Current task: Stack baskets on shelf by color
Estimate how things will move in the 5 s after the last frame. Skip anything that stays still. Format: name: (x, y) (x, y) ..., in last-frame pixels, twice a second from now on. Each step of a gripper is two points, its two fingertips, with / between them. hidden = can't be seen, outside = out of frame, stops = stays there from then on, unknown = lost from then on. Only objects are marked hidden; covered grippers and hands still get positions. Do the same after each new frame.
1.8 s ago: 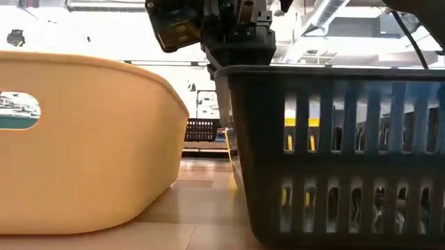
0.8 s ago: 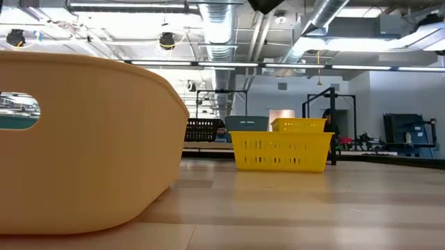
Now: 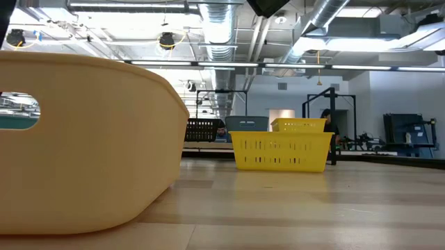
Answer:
black slotted basket: (268, 3) (268, 2) (266, 1) (266, 1) (265, 1) (264, 0) hidden hidden hidden hidden (208, 32)
robot's left gripper: outside outside outside outside outside outside outside outside outside outside (184, 43)/(184, 43)

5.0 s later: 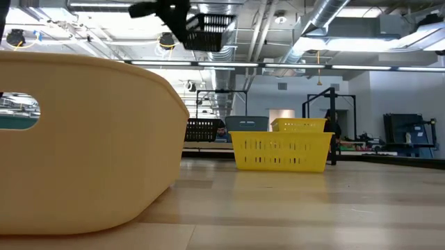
black slotted basket: (208, 32) (213, 61) (212, 78) (206, 92) (203, 104) (202, 106) (200, 108) (200, 114) (200, 127) stops
robot's left gripper: (184, 43)/(184, 43) (193, 71)/(193, 71) (190, 87)/(190, 87) (182, 100)/(182, 100) (181, 111)/(181, 111) (180, 112)/(180, 112) (174, 113)/(174, 113) (174, 113)/(178, 112) (182, 85)/(190, 82) outside outside

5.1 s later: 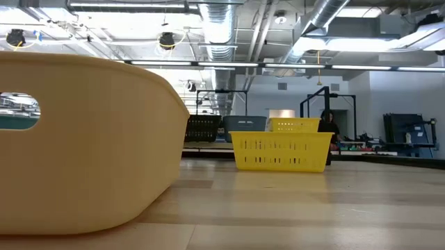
yellow slotted basket: (282, 151) (282, 151) (282, 151) (278, 151) (257, 151) (253, 151) (253, 151) (255, 109) (258, 58) (271, 7) (286, 16)
robot's right gripper: outside (318, 62)/(320, 67) (318, 106)/(329, 105) (318, 132)/(335, 132) (294, 107)/(311, 110) (292, 126)/(311, 129) (290, 126)/(309, 128) (290, 141)/(302, 142) (276, 97)/(277, 97) outside (290, 9)/(290, 9)

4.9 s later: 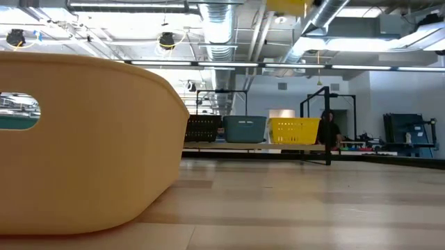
yellow slotted basket: (288, 3) (281, 69) (288, 89) (298, 99) (290, 99) (294, 112) (289, 115) (290, 118) stops
robot's right gripper: outside (284, 62)/(284, 63) (284, 80)/(284, 80) (293, 88)/(293, 88) (286, 87)/(286, 87) (288, 101)/(288, 101) (285, 102)/(285, 102) (287, 101)/(286, 103) (284, 94)/(283, 95) (280, 90)/(280, 90) (284, 109)/(284, 109)

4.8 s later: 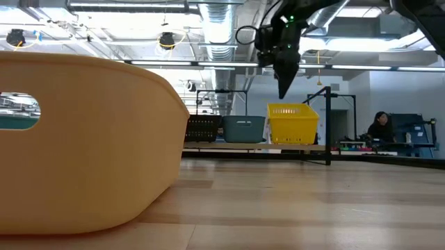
yellow slotted basket: (292, 119) (292, 119) (292, 119) (292, 119) (292, 120) (293, 124) (294, 128) stops
robot's right gripper: (281, 98)/(281, 98) (284, 112)/(284, 112) (278, 97)/(278, 97) (283, 101)/(283, 102) (282, 102)/(281, 102) (287, 117)/(287, 117) (270, 78)/(270, 78) outside outside outside outside

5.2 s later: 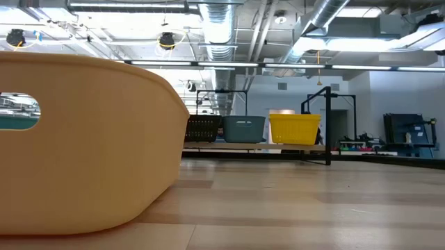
yellow slotted basket: hidden hidden hidden (256, 8) (263, 11) (284, 52) (290, 87) (290, 93) stops
robot's right gripper: outside outside outside (356, 50)/(356, 50) outside (289, 33)/(289, 33) (288, 76)/(288, 76) (290, 78)/(290, 78) (294, 79)/(294, 79) (294, 79)/(294, 79) (293, 86)/(293, 86)

